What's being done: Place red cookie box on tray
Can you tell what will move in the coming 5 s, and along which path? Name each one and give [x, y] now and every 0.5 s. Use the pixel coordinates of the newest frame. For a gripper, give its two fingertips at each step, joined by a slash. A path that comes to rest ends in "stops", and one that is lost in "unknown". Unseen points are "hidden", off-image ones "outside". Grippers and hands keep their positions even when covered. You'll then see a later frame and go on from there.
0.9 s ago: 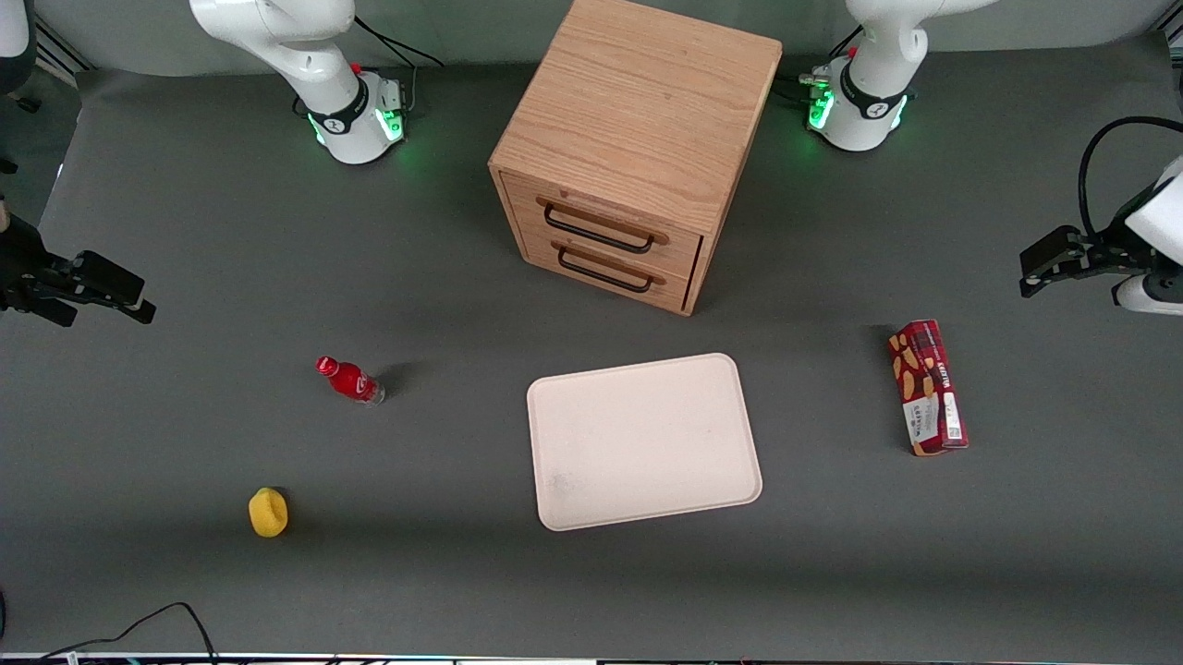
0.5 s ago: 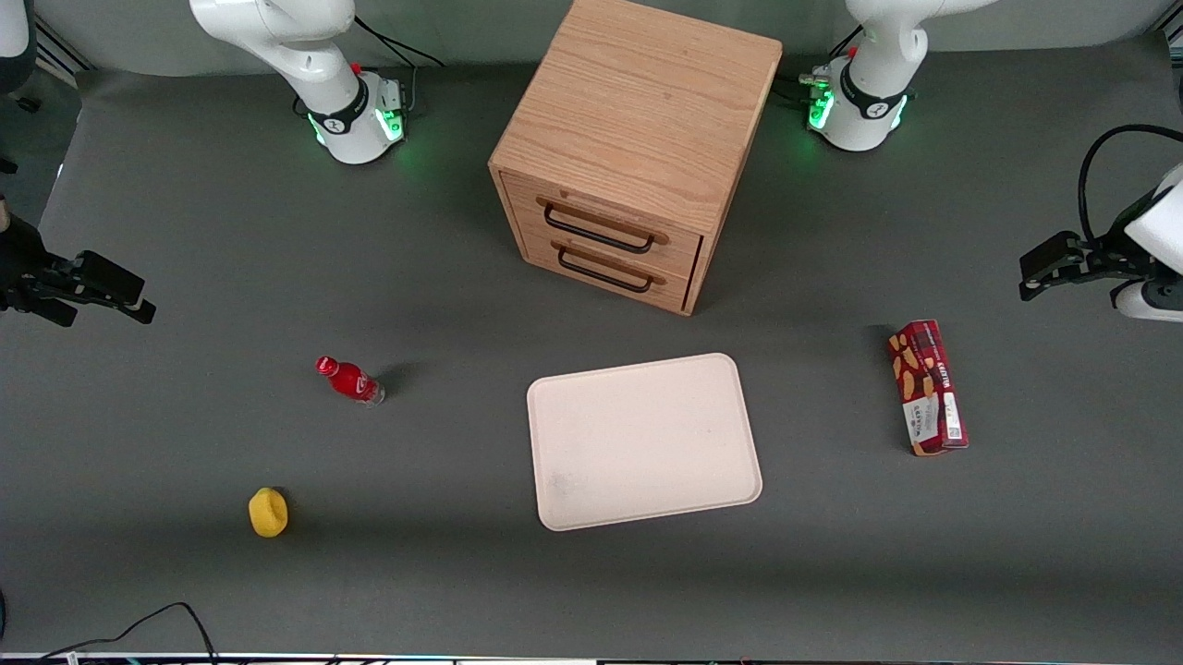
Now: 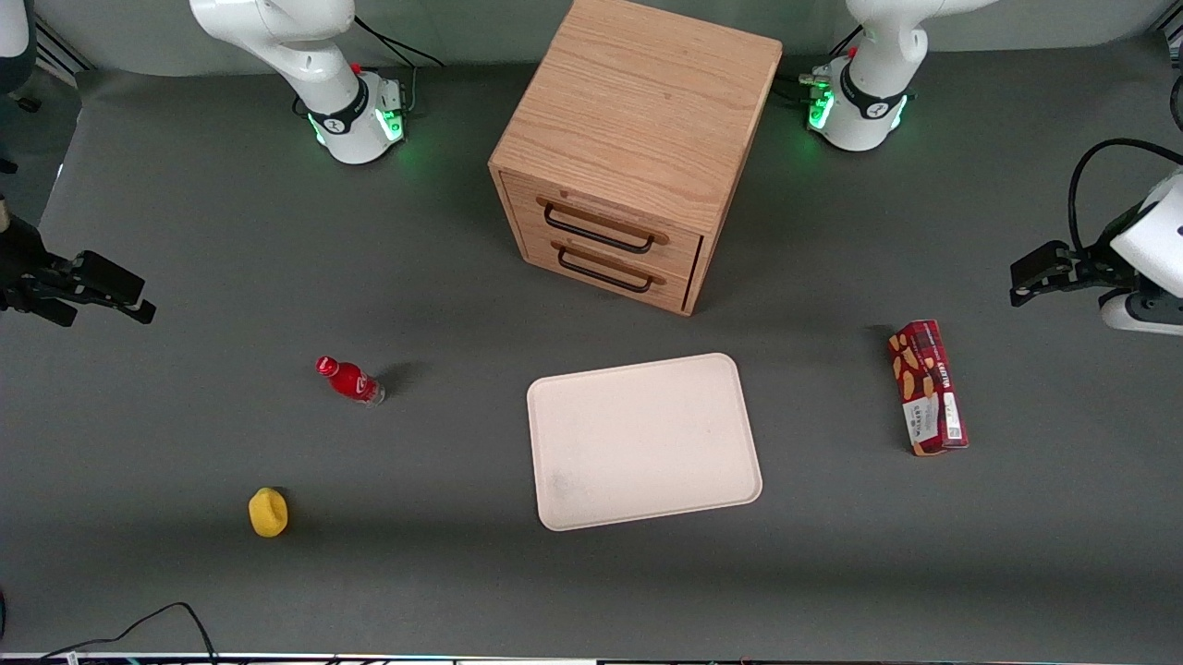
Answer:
red cookie box: [928, 386] [928, 386] [928, 386] [928, 386] [928, 386] [898, 394] [862, 403] [821, 411] [768, 417] [736, 423] [734, 423]
gripper: [1015, 300]/[1098, 307] [1010, 300]/[1092, 308] [1000, 314]/[1078, 321] [951, 358]/[1013, 363] [945, 393]/[997, 390] [919, 391]/[947, 389] [932, 392]/[936, 392] [823, 415]/[827, 414] [753, 418]/[757, 418] [736, 427]/[740, 426] [721, 427]/[745, 422]

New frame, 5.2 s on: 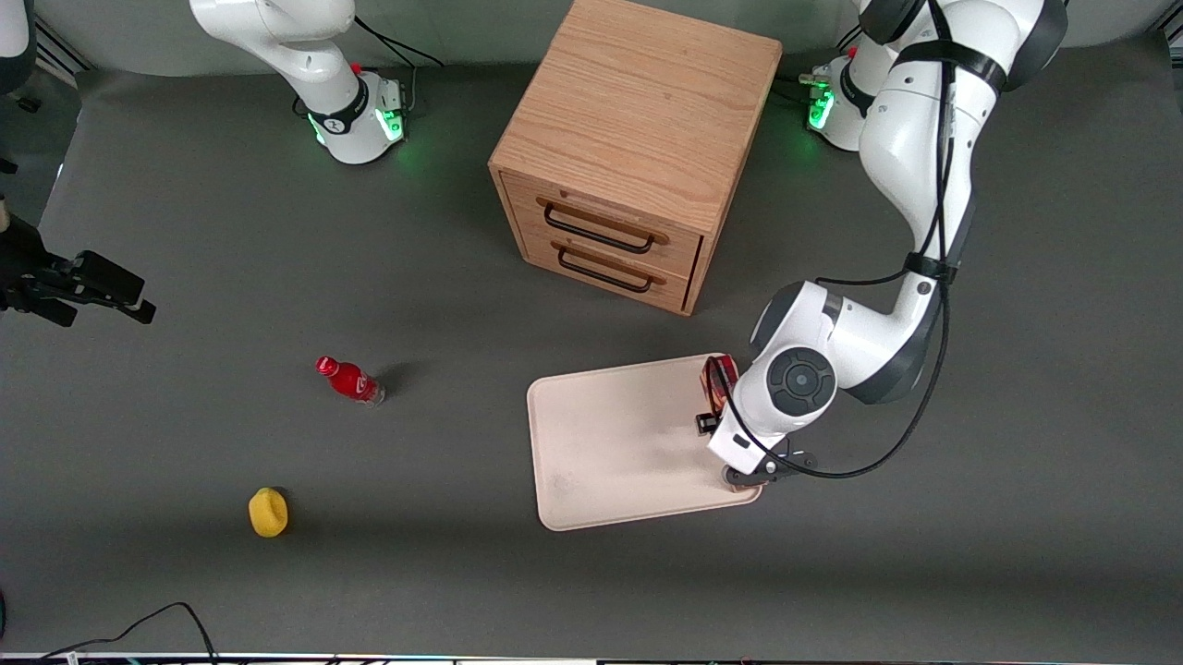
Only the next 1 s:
gripper: [713, 429]/[752, 421] [754, 428]/[811, 414] [905, 390]/[974, 381]

